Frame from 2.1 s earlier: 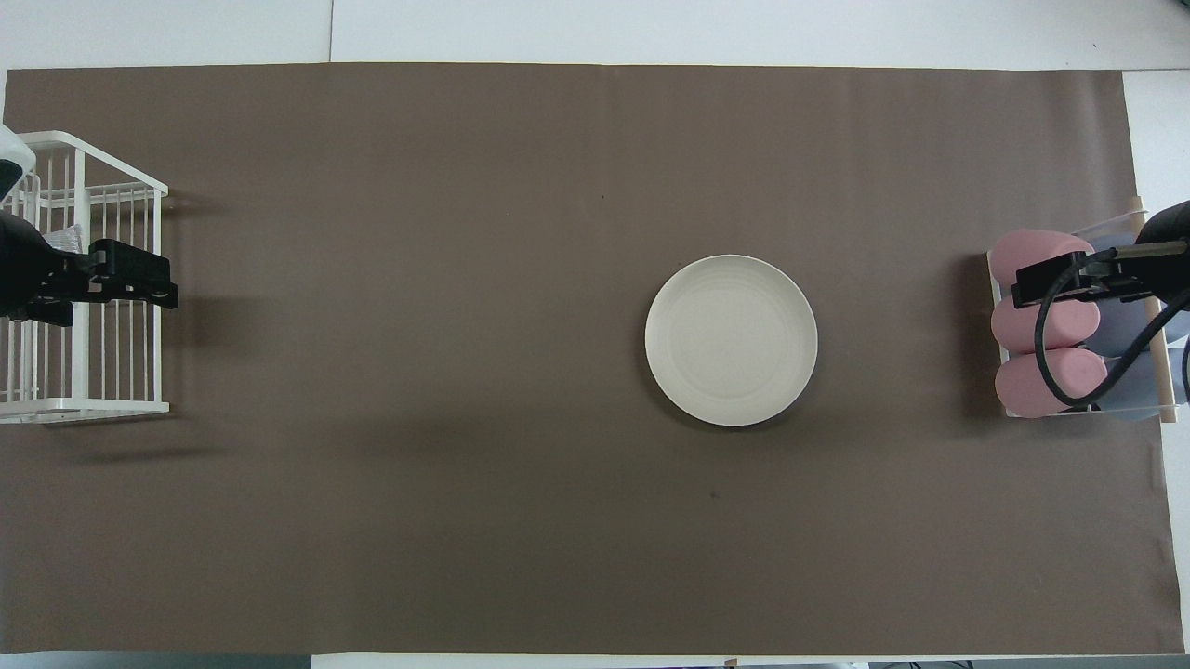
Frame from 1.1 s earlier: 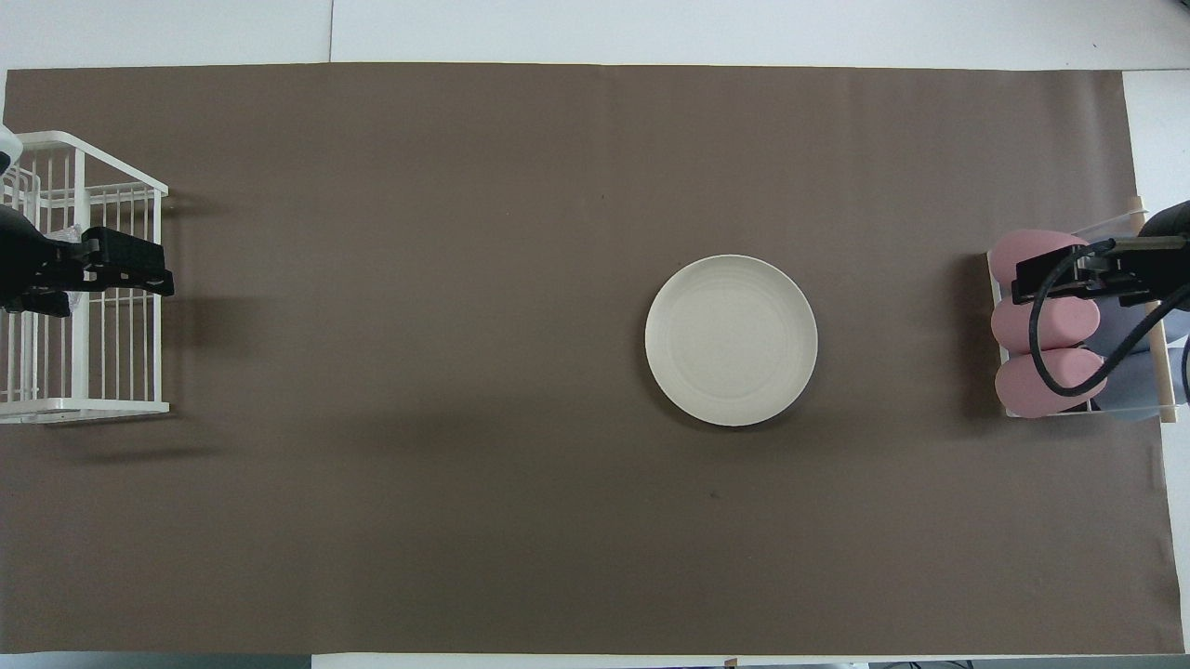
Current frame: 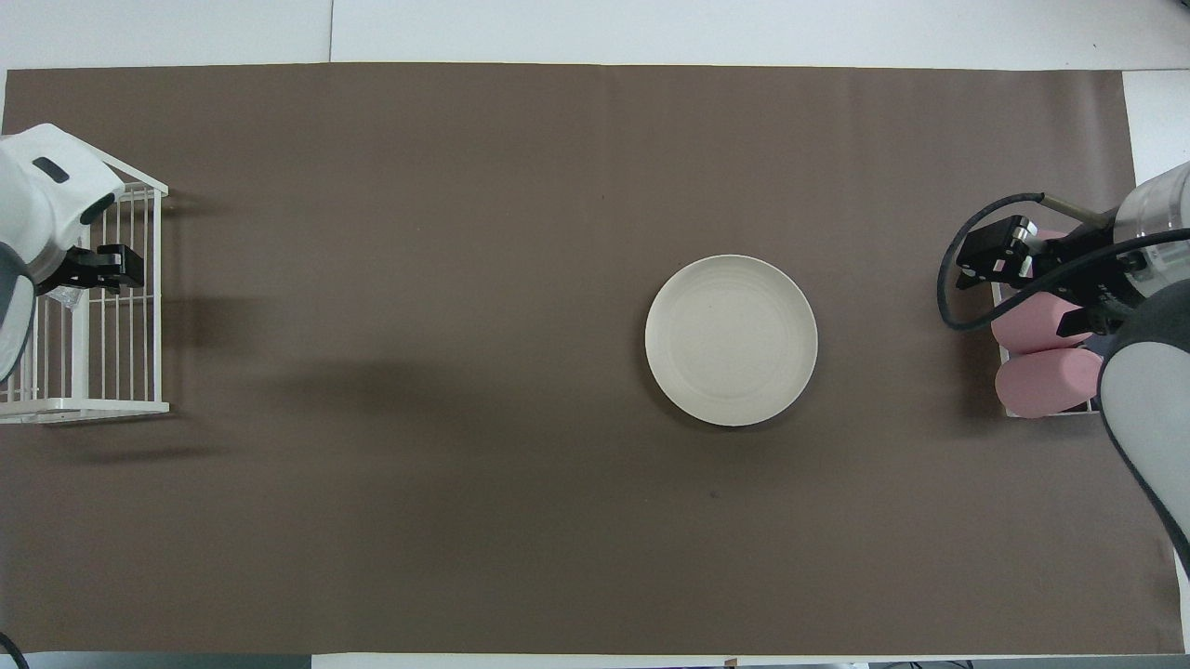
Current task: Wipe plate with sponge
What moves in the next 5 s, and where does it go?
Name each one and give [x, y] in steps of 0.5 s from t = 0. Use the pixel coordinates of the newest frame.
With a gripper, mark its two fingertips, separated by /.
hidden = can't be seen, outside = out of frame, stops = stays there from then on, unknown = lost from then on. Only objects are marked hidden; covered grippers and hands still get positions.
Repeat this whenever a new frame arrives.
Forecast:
silver mesh sponge: [56, 262] hidden hidden hidden hidden [166, 268] [245, 261] [362, 289] [436, 335] [464, 370] [480, 380]
robot's left gripper: [107, 283]/outside [116, 261]/[12, 250] [112, 258]/[13, 249] [67, 256]/[56, 256] [34, 238]/[28, 238] [101, 243]/[95, 245] [236, 232]/[232, 235] [357, 252]/[355, 255] [429, 312]/[429, 315] [447, 341]/[447, 344] [464, 348]/[464, 350]
robot's right gripper: [1060, 321]/[966, 279] [966, 350]/[885, 286] [831, 361]/[778, 275] [713, 363]/[671, 272] [653, 361]/[612, 273] [668, 363]/[627, 274] [664, 367]/[622, 278] [652, 418]/[605, 333] [559, 381]/[520, 296] [528, 395]/[491, 308] [519, 396]/[486, 312]

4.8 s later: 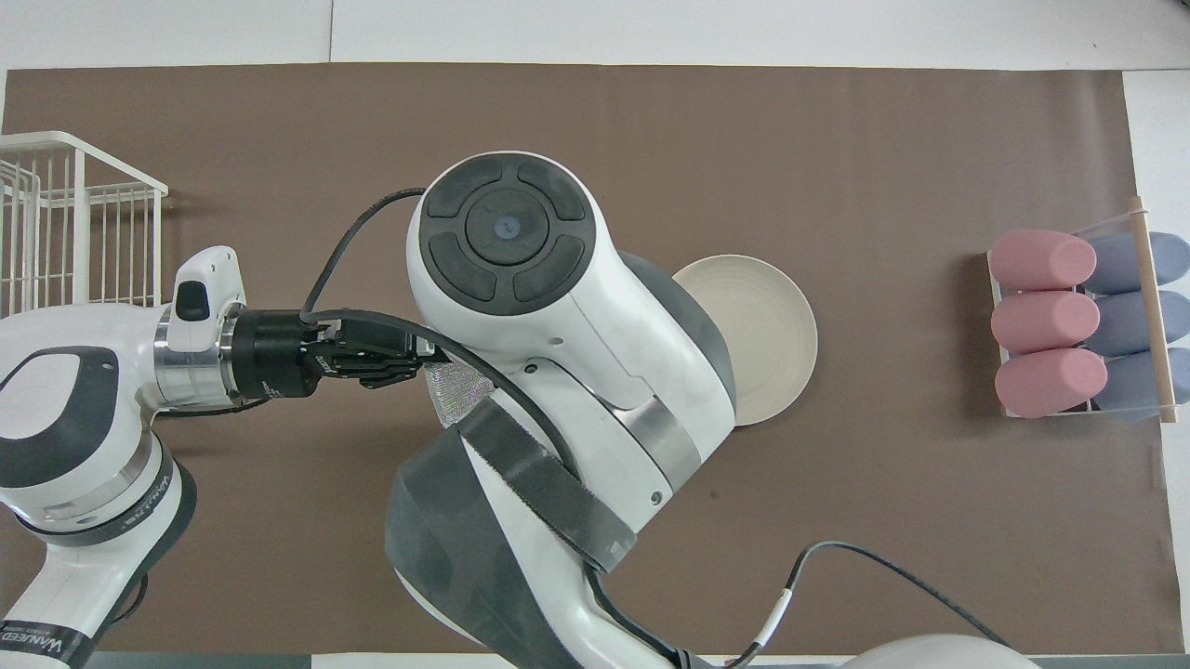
silver mesh sponge: [478, 379] [483, 381] [483, 381] [484, 380] [486, 374] [513, 359] [618, 350] [685, 354] [717, 358] [771, 347] [720, 356]
robot's left gripper: [458, 346]/[458, 348] [466, 350]/[467, 352] [466, 350]/[467, 352] [468, 353]/[468, 355] [466, 350]/[468, 357] [447, 338]/[456, 370] [431, 351]/[427, 381] [407, 377]/[369, 395] [380, 392]/[328, 403] [333, 381]/[268, 383] [332, 376]/[266, 379]
robot's right gripper: [515, 388]/[481, 302] [522, 398]/[495, 329] [523, 396]/[500, 337] [519, 376]/[508, 347] [512, 355]/[508, 345] [546, 336]/[542, 327] [648, 322]/[646, 314] [697, 346]/[695, 339] [732, 352]/[729, 346] [795, 331]/[792, 324] [726, 345]/[723, 338]

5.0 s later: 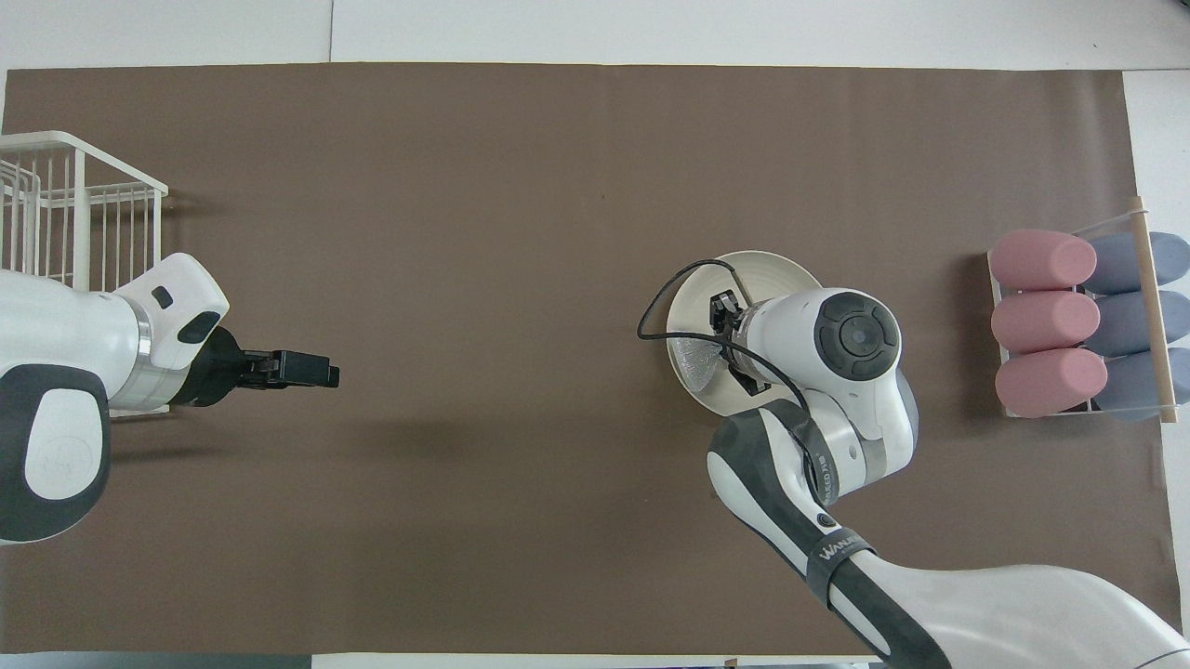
silver mesh sponge: [714, 357] [752, 342] [741, 346] [690, 360] [674, 348] [591, 347] [499, 398] [503, 392] stops
robot's left gripper: [332, 375]/[266, 378] [331, 371]/[265, 375] [331, 370]/[265, 375] [333, 368]/[267, 375] [335, 368]/[269, 375] [389, 329]/[351, 355] [429, 336]/[418, 354] [449, 363]/[438, 371] [482, 370]/[471, 373] [491, 373]/[489, 374] [487, 372]/[486, 372]
robot's right gripper: [719, 346]/[716, 340] [754, 329]/[751, 323] [767, 325]/[764, 319] [702, 351]/[699, 344] [700, 326]/[697, 319] [616, 339]/[614, 329] [528, 397]/[527, 387] [536, 386]/[535, 376] [534, 384]/[533, 374] [533, 383]/[532, 373] [535, 398]/[529, 358]

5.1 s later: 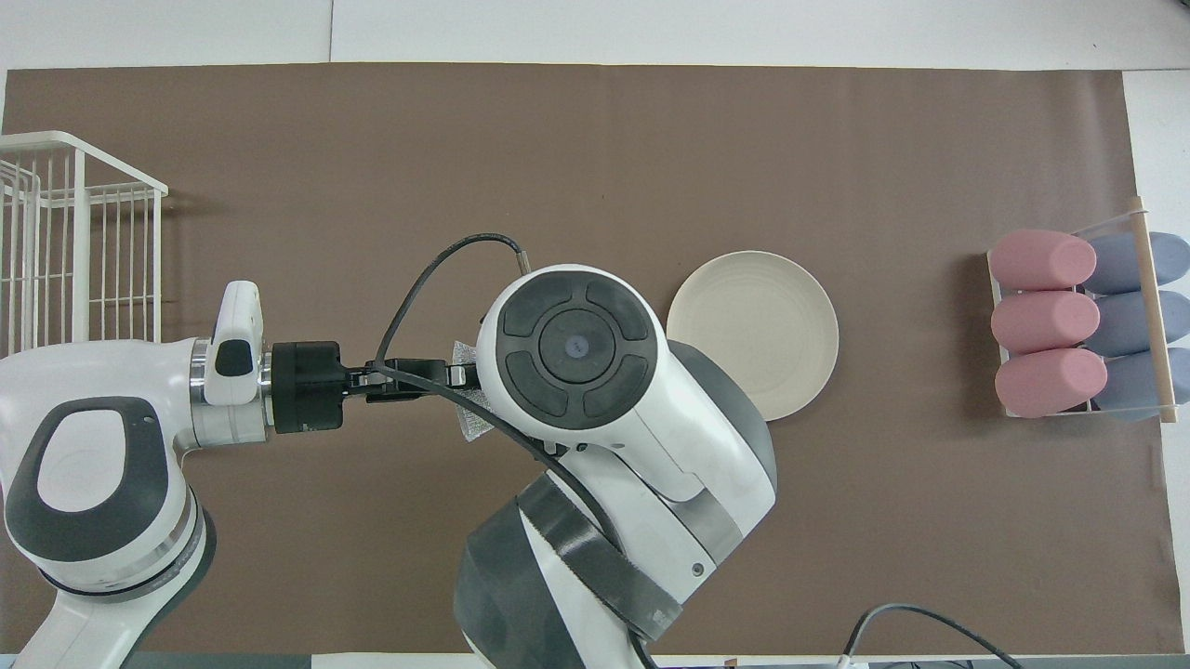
silver mesh sponge: [504, 388] [499, 394] [427, 416] [349, 422] [255, 424] hidden [28, 323] [21, 306] [20, 285] [23, 274] [26, 271]
robot's left gripper: [486, 371]/[485, 372] [476, 380]/[474, 381] [416, 402]/[413, 403] [342, 405]/[337, 405] [255, 400]/[250, 400] [171, 371]/[165, 371] [78, 324]/[72, 323] [28, 285]/[21, 284] [38, 266]/[33, 265] [42, 257]/[36, 257] [64, 257]/[23, 258]
robot's right gripper: [538, 403]/[530, 347] [637, 378]/[592, 300] [875, 342]/[791, 288] [996, 316]/[896, 291] [1031, 305]/[930, 291] [1094, 270]/[995, 275] [1103, 267]/[1003, 280] [1125, 272]/[1023, 286] stops

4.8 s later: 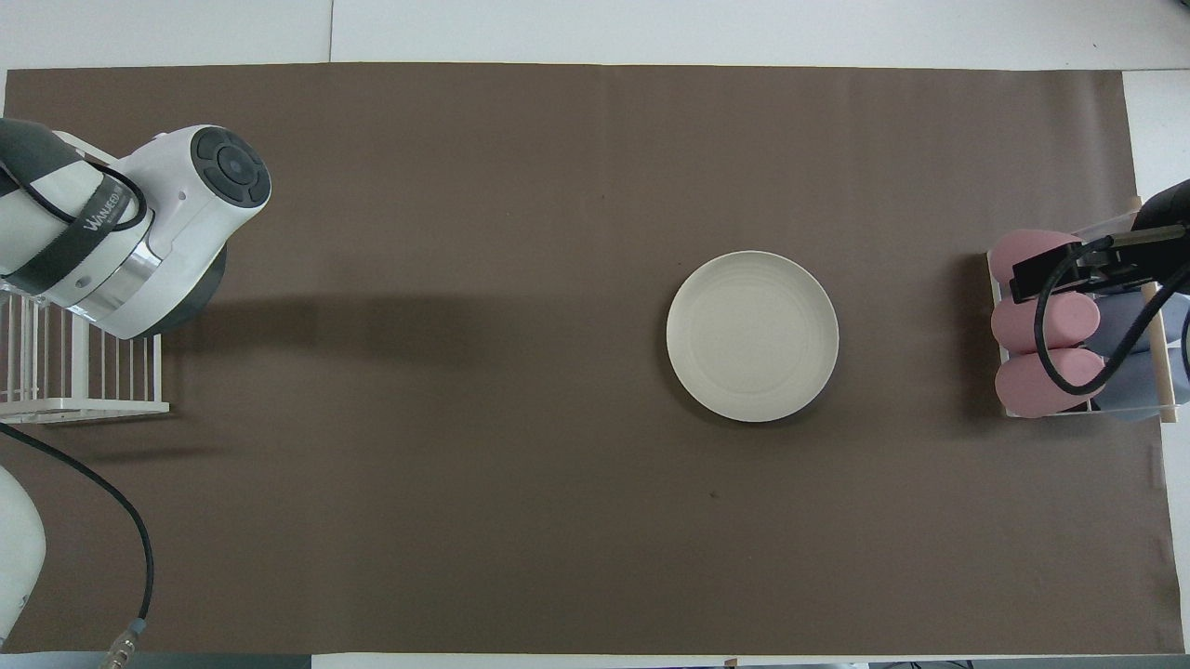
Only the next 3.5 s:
robot's left gripper: [46, 257]/[32, 257] [85, 256]/[20, 258] [118, 257]/[28, 261] [152, 234]/[55, 257] [133, 234]/[30, 269] [120, 301]/[10, 334] [121, 325]/[9, 349] [139, 310]/[32, 335]

